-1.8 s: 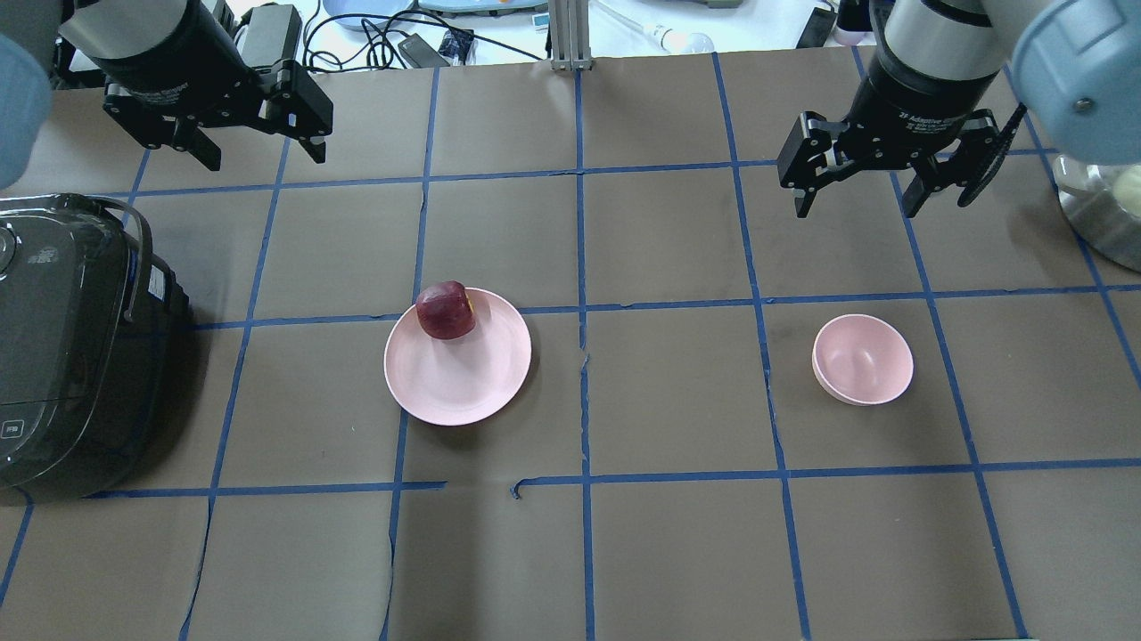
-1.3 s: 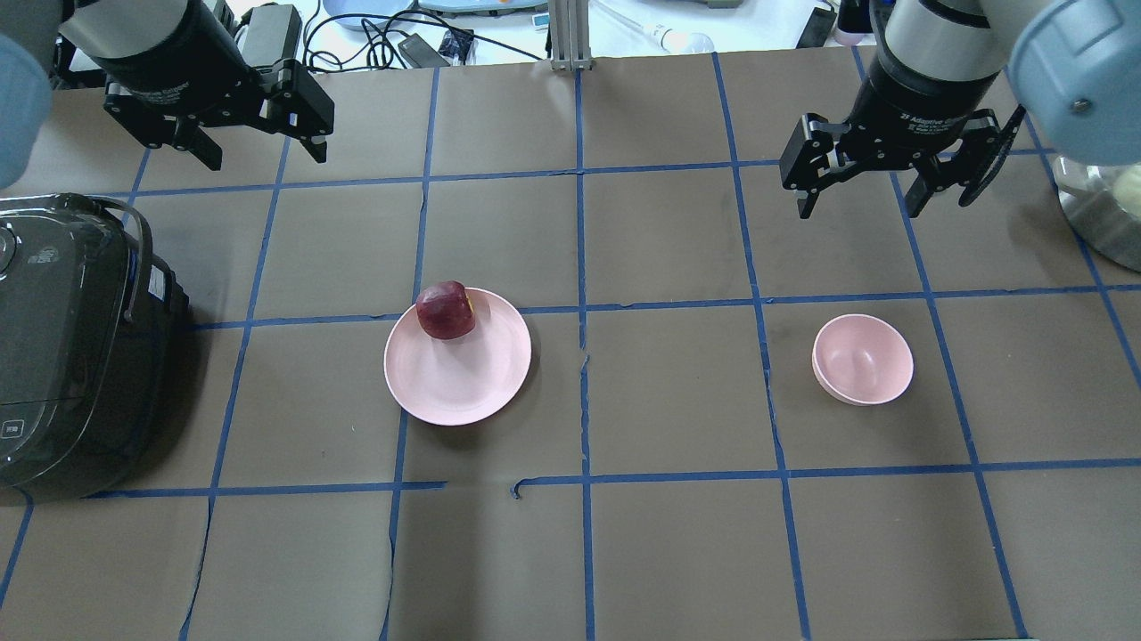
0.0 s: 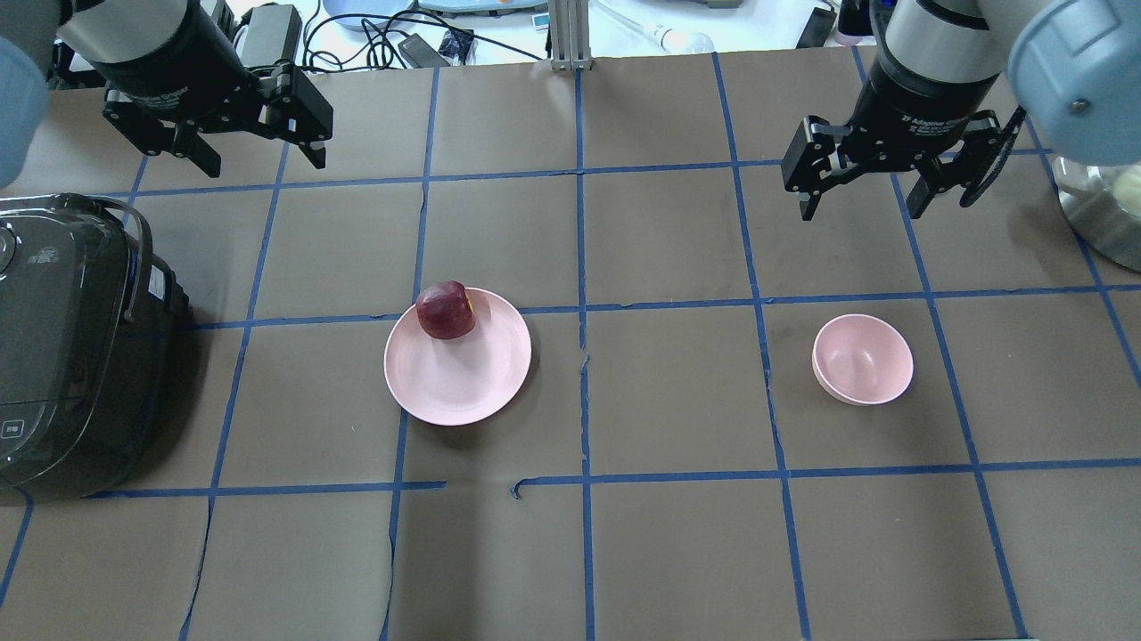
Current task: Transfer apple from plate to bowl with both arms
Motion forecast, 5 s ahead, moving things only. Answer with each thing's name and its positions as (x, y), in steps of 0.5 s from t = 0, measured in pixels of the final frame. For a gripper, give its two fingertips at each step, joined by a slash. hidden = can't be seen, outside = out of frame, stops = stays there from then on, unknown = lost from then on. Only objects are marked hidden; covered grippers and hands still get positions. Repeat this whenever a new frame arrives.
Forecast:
small pink bowl: (863, 360) (863, 360) (863, 360) (863, 360) (863, 360) (863, 360) (863, 360) (859, 362) (812, 350) (722, 333) (687, 347)
robot's left gripper: (223, 169)/(319, 160) (235, 175)/(330, 167) (297, 215)/(380, 199) (366, 278)/(438, 259) (398, 335)/(462, 313) (444, 324)/(501, 298) (432, 322)/(490, 298) (427, 301)/(488, 288) (426, 282)/(487, 280) (427, 285)/(487, 280) (424, 295)/(483, 291)
robot's right gripper: (809, 213)/(908, 211) (810, 215)/(908, 214) (814, 221)/(911, 220) (858, 231)/(948, 225) (897, 269)/(974, 264) (874, 331)/(942, 326) (863, 359)/(927, 356) (886, 367)/(902, 366) (867, 346)/(870, 345) (762, 334)/(765, 334) (728, 351)/(731, 351)

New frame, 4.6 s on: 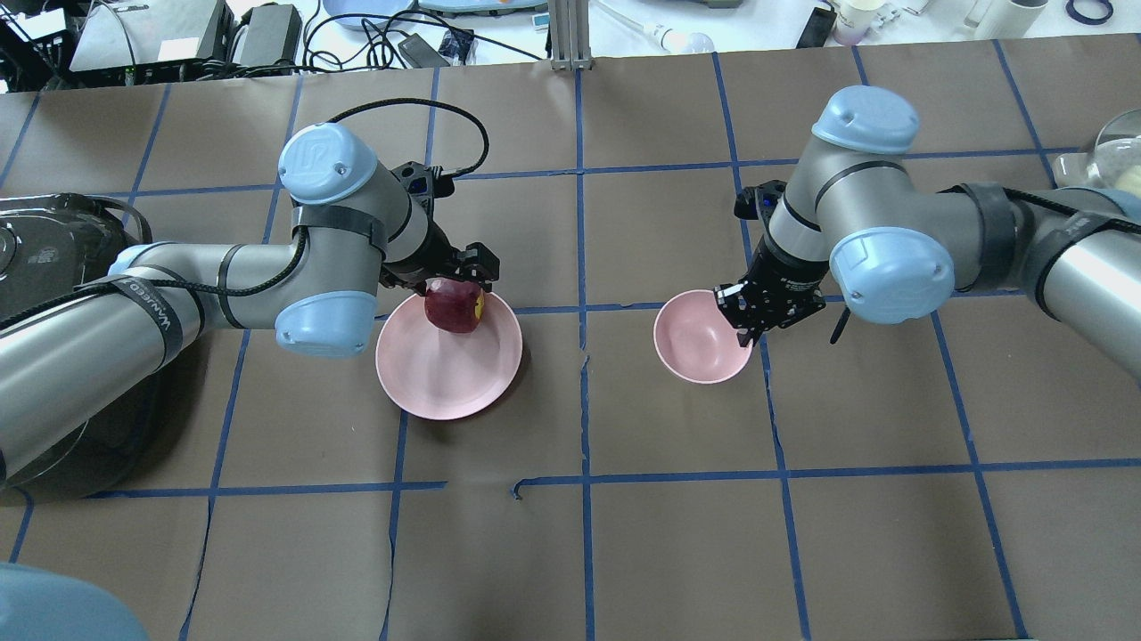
red apple: (455, 304) (454, 307) (448, 307) (466, 280) (538, 281) (636, 313) (687, 345) (700, 353) (682, 359) stops
robot's left gripper: (427, 288)/(487, 283) (421, 296)/(480, 292) (424, 301)/(473, 298) (425, 279)/(475, 273) (512, 279)/(566, 268) (608, 308)/(661, 289) (660, 342)/(713, 325) (657, 354)/(713, 340) (642, 341)/(712, 328) (539, 312)/(608, 303) (408, 260)/(483, 250)
robot's right gripper: (747, 338)/(750, 338) (727, 352)/(730, 353) (721, 352)/(735, 353) (707, 318)/(764, 322) (746, 241)/(821, 244) (800, 194)/(885, 197) (838, 171)/(929, 175) (842, 165)/(933, 170) (846, 158)/(940, 163) (837, 159)/(932, 165) (795, 186)/(889, 190)

